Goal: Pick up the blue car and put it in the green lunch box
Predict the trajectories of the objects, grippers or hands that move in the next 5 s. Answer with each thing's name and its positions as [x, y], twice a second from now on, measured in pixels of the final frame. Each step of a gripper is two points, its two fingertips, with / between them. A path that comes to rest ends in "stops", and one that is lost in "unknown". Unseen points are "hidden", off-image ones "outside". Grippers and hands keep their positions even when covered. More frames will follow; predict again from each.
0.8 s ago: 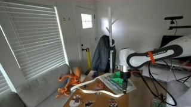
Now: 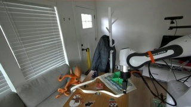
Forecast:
gripper: [126, 88]/[125, 93] [118, 82]/[116, 87] [110, 71]/[105, 74] [110, 71]/[104, 73] [109, 72]/[103, 73] [104, 72]/[97, 71] [100, 74]/[93, 73] [101, 74]/[94, 73] [101, 74]/[94, 73] [101, 74]/[95, 73] [100, 76]/[94, 75]

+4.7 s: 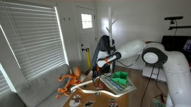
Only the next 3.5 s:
blue toy car: [95, 75] [95, 75] [96, 74] [104, 74] [112, 73] [122, 74] [125, 73] [123, 75]
gripper: [101, 75]/[94, 74] [99, 76]/[95, 75] [98, 75]/[96, 75] [102, 69]/[99, 68] [113, 70]/[110, 70] [124, 75]/[121, 75] [126, 73]/[123, 72] [125, 74]/[121, 73]

